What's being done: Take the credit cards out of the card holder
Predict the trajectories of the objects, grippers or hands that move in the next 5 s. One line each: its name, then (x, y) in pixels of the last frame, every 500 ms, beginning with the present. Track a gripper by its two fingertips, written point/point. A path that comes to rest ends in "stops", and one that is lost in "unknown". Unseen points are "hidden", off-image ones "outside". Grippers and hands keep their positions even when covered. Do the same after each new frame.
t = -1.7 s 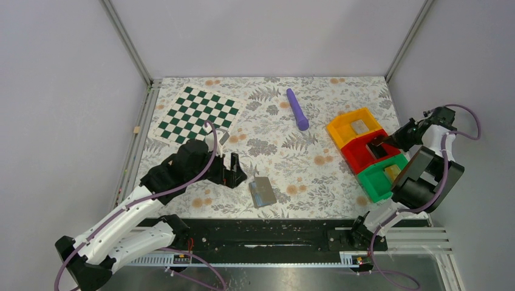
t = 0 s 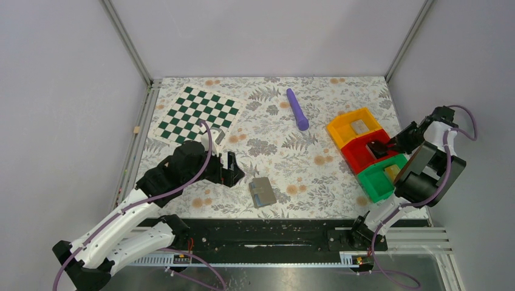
robot's left gripper: (223, 165)/(244, 173) (222, 165)/(243, 172) (221, 167)/(242, 171) (219, 166)/(241, 170) (219, 166)/(241, 170) (219, 166)/(241, 170) (218, 166)/(240, 169) (222, 169)/(243, 172) (232, 194)/(249, 192) (221, 181)/(237, 174) (222, 188)/(238, 180)
robot's right gripper: (386, 144)/(389, 148) (392, 139)/(395, 143) (366, 136)/(368, 138) (370, 148)/(370, 148) (367, 151)/(367, 151) (369, 150)/(369, 150) (369, 148)/(369, 148) (352, 131)/(354, 131) (299, 170)/(307, 171) (258, 185)/(274, 179) (256, 197)/(270, 189)

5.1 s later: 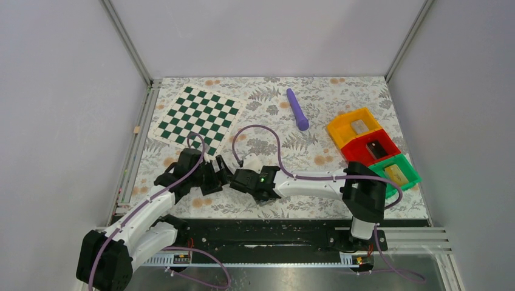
grey card holder with blue sleeves: (262, 192) (262, 186) (261, 183) (266, 177) (266, 180) (266, 181) (267, 181) (267, 183) (265, 187) stops
robot's left gripper: (223, 188)/(238, 180) (225, 188)/(239, 181) (228, 190)/(241, 183) (238, 192)/(250, 187) (241, 182)/(251, 178) (249, 179)/(253, 177) (253, 178)/(253, 178) (252, 178)/(253, 178) (251, 185)/(251, 185) stops
robot's right gripper: (262, 194)/(270, 189) (278, 186)/(278, 186) (271, 183)/(271, 183) (282, 184)/(282, 184) (283, 187)/(283, 187) (284, 188)/(284, 188) (284, 189)/(284, 189) (274, 176)/(284, 176) (257, 188)/(274, 188) (254, 191)/(271, 191) (264, 191)/(277, 191)

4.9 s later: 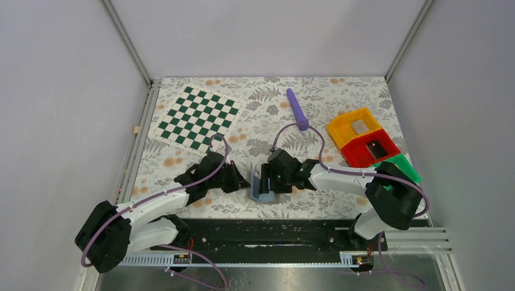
black credit card: hidden hidden hidden (250, 191) (250, 191) (250, 192) (252, 192) (258, 190) (264, 189) (267, 187) (266, 185)
robot's left gripper: (250, 185)/(250, 185) (248, 187)/(248, 186) (246, 187)/(246, 187) (236, 189)/(241, 187) (242, 184)/(244, 183) (242, 192)/(244, 191) (244, 192)/(246, 191) (247, 191)/(249, 190) (247, 191)/(249, 190) (246, 191)/(249, 191) (244, 186)/(251, 184)
robot's right gripper: (260, 192)/(274, 191) (272, 187)/(283, 186) (252, 187)/(257, 187) (258, 190)/(262, 190) (258, 191)/(261, 191) (257, 190)/(260, 191) (256, 192)/(258, 192) (262, 190)/(262, 190) (269, 188)/(269, 188) (278, 188)/(278, 188) (284, 182)/(284, 182)

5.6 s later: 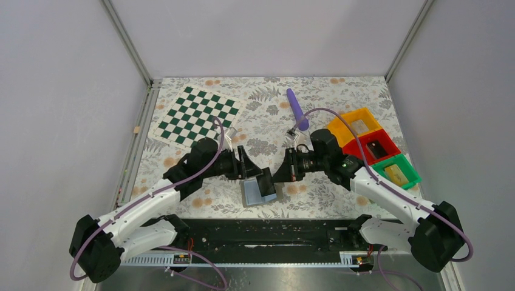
black credit card: (266, 182) (261, 181) (258, 183) (253, 182) (254, 182) (258, 177) (261, 176) (253, 196) (251, 199) (252, 195) (257, 170)
robot's left gripper: (254, 171)/(262, 171) (263, 172)/(263, 172) (257, 175)/(257, 175) (249, 177)/(249, 177) (249, 178)/(249, 178) (238, 179)/(245, 164) (239, 163)/(250, 161) (249, 178)/(254, 184) (256, 186)/(257, 189) (257, 185)/(258, 185) (255, 159)/(255, 159)
robot's right gripper: (271, 180)/(271, 180) (269, 180)/(269, 180) (279, 170)/(282, 169) (262, 193)/(265, 178) (257, 189)/(257, 187) (262, 175)/(262, 175) (270, 179)/(270, 179) (262, 193)/(262, 193) (260, 196)/(260, 196) (260, 194)/(260, 193) (266, 173)/(274, 167)

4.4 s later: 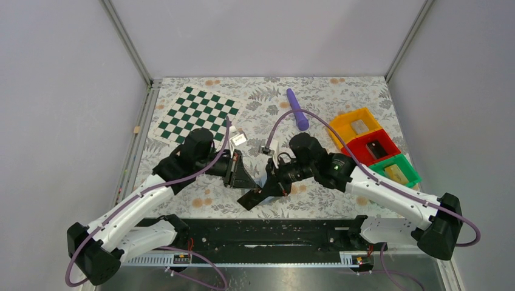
black credit card: (250, 199) (259, 175) (248, 148) (245, 146) (243, 145) (252, 139) (305, 117) (349, 128) (373, 147) stops
robot's left gripper: (257, 186)/(257, 186) (256, 161)/(256, 161) (237, 140)/(237, 139) (234, 141)/(234, 141) (232, 141)/(232, 141) (230, 149)/(228, 140) (220, 148)/(231, 136) (201, 157)/(223, 153) (198, 163)/(221, 160) stops
robot's right gripper: (260, 194)/(260, 194) (265, 175)/(273, 168) (267, 157)/(273, 157) (254, 149)/(258, 149) (250, 149)/(251, 149) (258, 143)/(258, 143) (317, 121)/(317, 121) (359, 131)/(359, 131) (377, 146)/(377, 146) (381, 148)/(381, 148) (386, 141)/(386, 141)

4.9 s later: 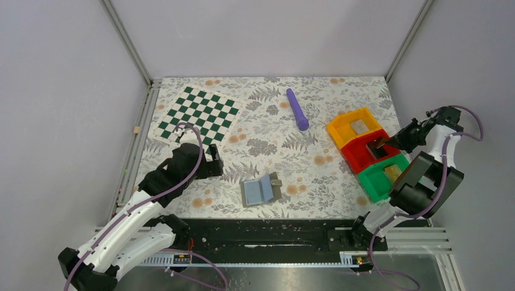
robot's left gripper: (198, 166)/(222, 163) (199, 166)/(223, 164) (199, 166)/(223, 164) (199, 167)/(223, 165) (200, 167)/(224, 165) (201, 168)/(225, 166) (203, 168)/(226, 167) (202, 167)/(226, 166) (201, 167)/(225, 166) (202, 167)/(226, 167) (220, 182)/(240, 180)
robot's right gripper: (385, 142)/(385, 142) (386, 140)/(386, 140) (384, 142)/(384, 142) (387, 142)/(387, 143) (389, 143)/(391, 145) (382, 136)/(382, 136) (364, 153)/(364, 153) (368, 154)/(368, 154) (371, 154)/(371, 154) (368, 139)/(368, 139) (318, 151)/(318, 151)

